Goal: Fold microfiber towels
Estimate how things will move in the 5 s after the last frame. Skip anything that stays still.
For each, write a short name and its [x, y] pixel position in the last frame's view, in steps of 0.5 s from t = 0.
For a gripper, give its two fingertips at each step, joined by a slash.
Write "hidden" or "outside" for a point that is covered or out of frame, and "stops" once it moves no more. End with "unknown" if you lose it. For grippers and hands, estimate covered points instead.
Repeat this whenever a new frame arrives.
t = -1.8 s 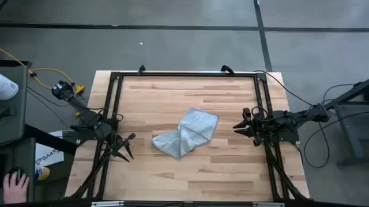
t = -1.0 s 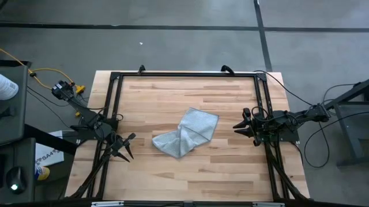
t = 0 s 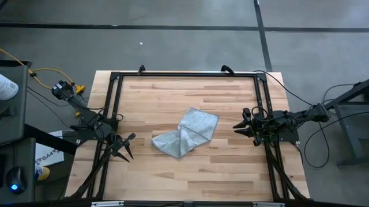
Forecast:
robot's left gripper: [132, 160]/[129, 163] [137, 155]/[134, 158] [140, 145]/[138, 149] [143, 138]/[142, 142] [151, 142]/[150, 146] [157, 144]/[157, 148] [152, 141]/[152, 145] stops
robot's right gripper: [234, 131]/[233, 128] [234, 131]/[233, 128] [234, 131]/[233, 128] [236, 125]/[235, 122] [227, 125]/[226, 122] [201, 133]/[200, 130] [187, 129]/[187, 126] [188, 128]/[188, 125] [186, 130]/[186, 128] [185, 130]/[185, 128] [180, 132]/[180, 129]

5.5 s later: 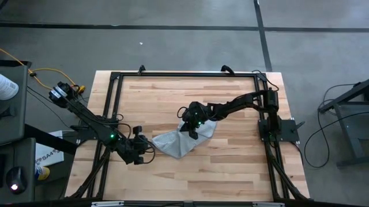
light blue microfiber towel: [187, 133] [187, 133] [187, 133] [187, 134] [187, 134] [187, 133] [186, 131] [183, 125] [188, 117] [193, 105] [195, 96]
robot's left gripper: [152, 144]/[152, 147] [151, 144]/[151, 148] [152, 141]/[152, 145] [154, 142]/[154, 146] [155, 140]/[155, 144] [154, 140]/[154, 140] [154, 133]/[154, 133] [154, 123]/[154, 123] [158, 105]/[158, 105] [161, 89]/[161, 89] [160, 80]/[160, 80]
robot's right gripper: [180, 130]/[180, 130] [181, 129]/[181, 129] [182, 136]/[182, 136] [181, 137]/[181, 137] [180, 142]/[180, 142] [183, 135]/[183, 135] [192, 127]/[192, 127] [203, 115]/[203, 115] [215, 101]/[215, 101] [224, 84]/[224, 84] [230, 75]/[230, 75]

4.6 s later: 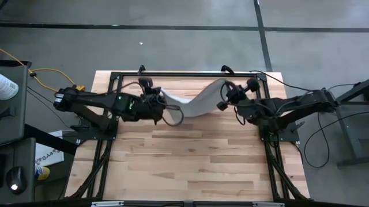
light blue microfiber towel: [194, 103] [195, 95] [195, 91] [194, 89] [193, 86] [190, 91] [189, 109] [189, 116] [188, 120] [188, 123] [188, 125]
robot's left gripper: [160, 85]/[160, 85] [160, 77]/[160, 77] [158, 74]/[158, 74] [152, 74]/[152, 74] [156, 57]/[156, 57] [156, 97]/[156, 97] [153, 119]/[153, 119] [157, 132]/[157, 132] [154, 142]/[154, 142] [154, 146]/[154, 146] [153, 149]/[153, 149]
robot's right gripper: [226, 81]/[226, 81] [231, 73]/[231, 73] [229, 70]/[229, 70] [231, 68]/[231, 68] [232, 54]/[232, 54] [220, 91]/[220, 91] [221, 112]/[221, 112] [219, 128]/[219, 128] [216, 141]/[216, 141] [219, 150]/[219, 150] [220, 153]/[220, 153]

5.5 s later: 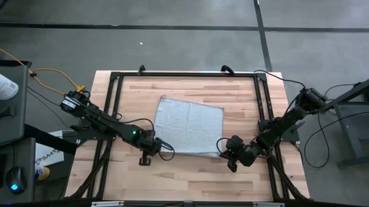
light blue microfiber towel: [189, 128] [189, 131] [190, 134] [190, 136] stops
robot's left gripper: [155, 153]/[155, 153] [156, 159]/[156, 159] [158, 160]/[157, 162] [159, 160]/[158, 163] [159, 160]/[158, 162] [158, 154]/[157, 156] [160, 157]/[159, 159] [159, 160]/[159, 162] [162, 156]/[161, 158] [167, 157]/[167, 159] [171, 153]/[171, 156]
robot's right gripper: [220, 156]/[220, 156] [223, 160]/[223, 160] [224, 161]/[224, 161] [224, 162]/[224, 162] [224, 164]/[224, 160] [222, 161]/[223, 158] [222, 160]/[223, 158] [222, 159]/[222, 157] [218, 153]/[218, 151] [213, 145]/[213, 143] [207, 134]/[208, 132]

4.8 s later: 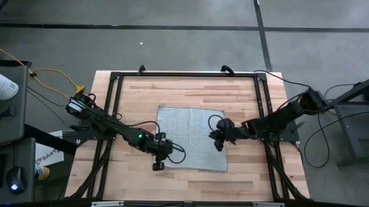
robot's left gripper: [170, 154]/[169, 156] [175, 155]/[175, 157] [179, 156]/[179, 159] [184, 156]/[185, 158] [178, 157]/[178, 159] [168, 147]/[167, 151] [167, 138]/[166, 142] [161, 133]/[160, 137] [158, 130]/[157, 134] stops
robot's right gripper: [209, 136]/[210, 134] [207, 133]/[207, 131] [204, 130]/[204, 128] [203, 127]/[203, 125] [210, 133]/[210, 131] [211, 139]/[211, 137] [211, 138]/[211, 136] [214, 138]/[214, 136] stops

